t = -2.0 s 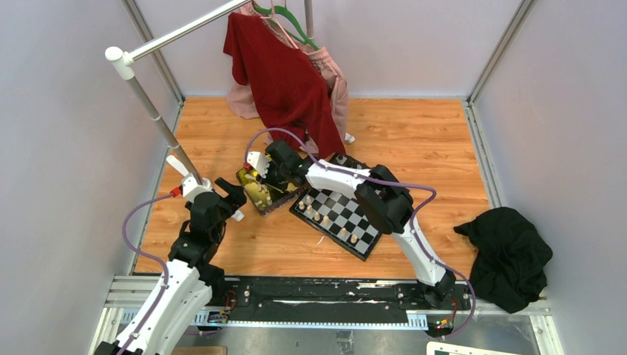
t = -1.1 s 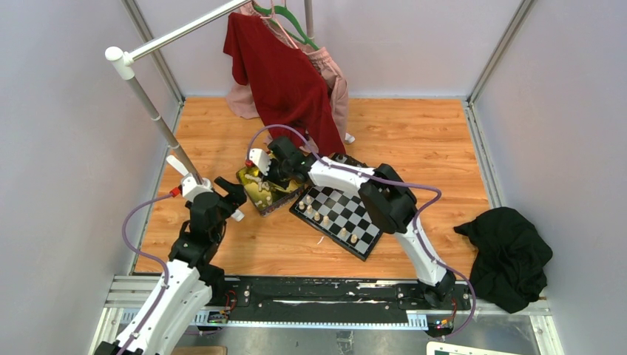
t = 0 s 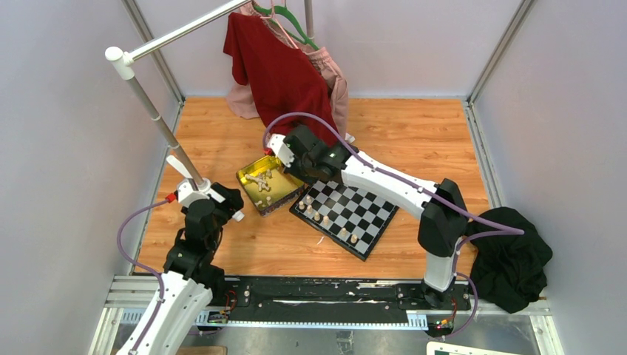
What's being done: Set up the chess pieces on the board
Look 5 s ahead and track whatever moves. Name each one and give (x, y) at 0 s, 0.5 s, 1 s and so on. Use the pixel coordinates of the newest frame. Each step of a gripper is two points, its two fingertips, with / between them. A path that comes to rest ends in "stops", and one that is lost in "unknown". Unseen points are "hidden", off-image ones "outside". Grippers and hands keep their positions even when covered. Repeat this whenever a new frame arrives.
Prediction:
right gripper: (293, 173)/(298, 176) (326, 187)/(331, 187) (341, 192)/(346, 191) (353, 192)/(358, 191) (366, 194)/(370, 191) (370, 196)/(374, 193) stops

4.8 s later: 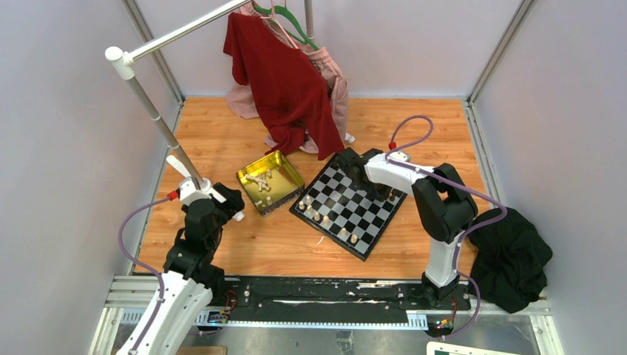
right gripper: (374, 197)/(378, 194) (374, 197)/(378, 194) (372, 198)/(376, 195) (368, 199)/(372, 197) (357, 203)/(361, 204) (348, 204)/(352, 208) (346, 204)/(351, 208) (346, 200)/(354, 207) (351, 191)/(359, 197) (349, 193)/(358, 196) (344, 201)/(354, 201)

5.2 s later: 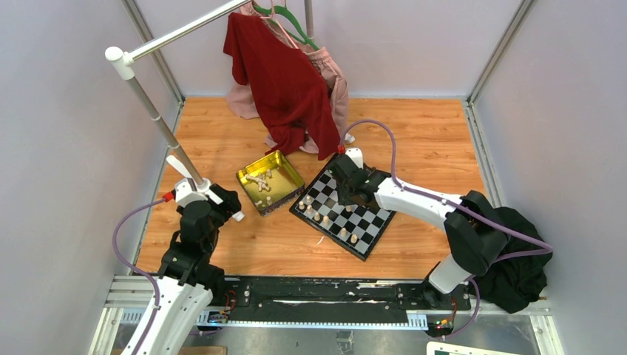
light wooden chess pawn: (349, 207) (349, 207) (349, 207) (349, 207) (349, 207) hidden hidden hidden hidden hidden (343, 220)
right gripper: (343, 203)/(353, 203) (344, 205)/(353, 204) (345, 207)/(352, 206) (346, 207)/(352, 206) (346, 207)/(352, 206) (346, 210)/(352, 209) (345, 212)/(351, 211) (342, 217)/(347, 216) (340, 220)/(346, 218) (336, 218)/(345, 215) (326, 207)/(336, 204)

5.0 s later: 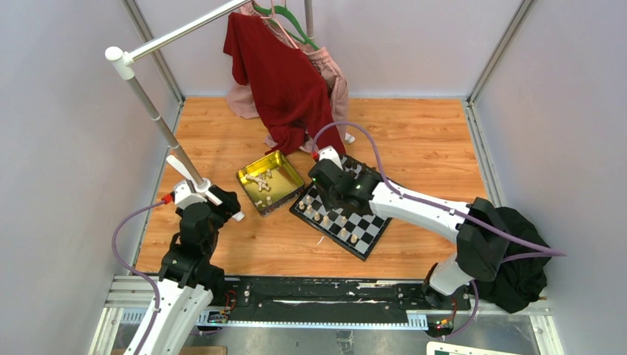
right gripper: (325, 206)/(335, 203) (276, 181)/(285, 177) (266, 180)/(275, 175) (266, 176)/(273, 172) (267, 174)/(272, 171) (269, 173)/(274, 170) (282, 172)/(287, 169) (309, 188)/(314, 185) (316, 199)/(321, 196) (313, 203)/(318, 201) (313, 204)/(318, 202)

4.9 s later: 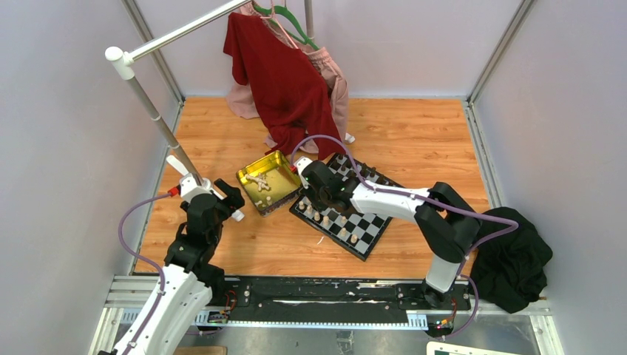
left gripper: (218, 179)/(241, 193) (218, 180)/(241, 193) (218, 180)/(241, 193) (218, 180)/(241, 193) (220, 179)/(243, 193) (232, 171)/(251, 191) (242, 157)/(259, 178) (255, 177)/(268, 178) (255, 183)/(266, 183) (255, 185)/(263, 184) (255, 185)/(261, 184)
right gripper: (313, 204)/(318, 202) (313, 204)/(318, 202) (313, 205)/(319, 201) (312, 203)/(320, 199) (293, 180)/(302, 176) (282, 177)/(291, 173) (302, 170)/(311, 167) (313, 165)/(322, 162) stops

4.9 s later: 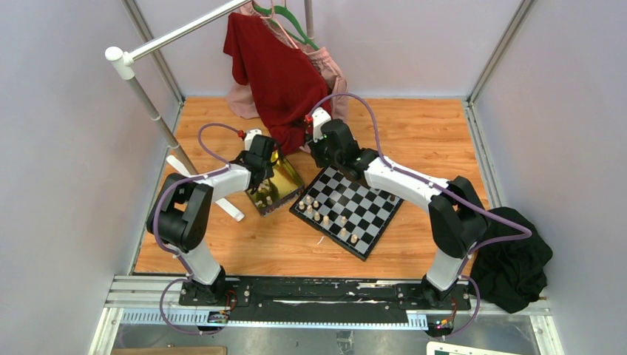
left gripper: (255, 185)/(262, 184) (255, 184)/(260, 184) (255, 183)/(260, 183) (254, 176)/(259, 176) (279, 187)/(283, 188) (304, 194)/(309, 196) (316, 202)/(321, 204) stops
right gripper: (315, 165)/(324, 162) (315, 165)/(324, 162) (317, 167)/(326, 164) (325, 165)/(334, 162) (362, 157)/(372, 156) (374, 157)/(384, 157) (379, 158)/(389, 158) stops

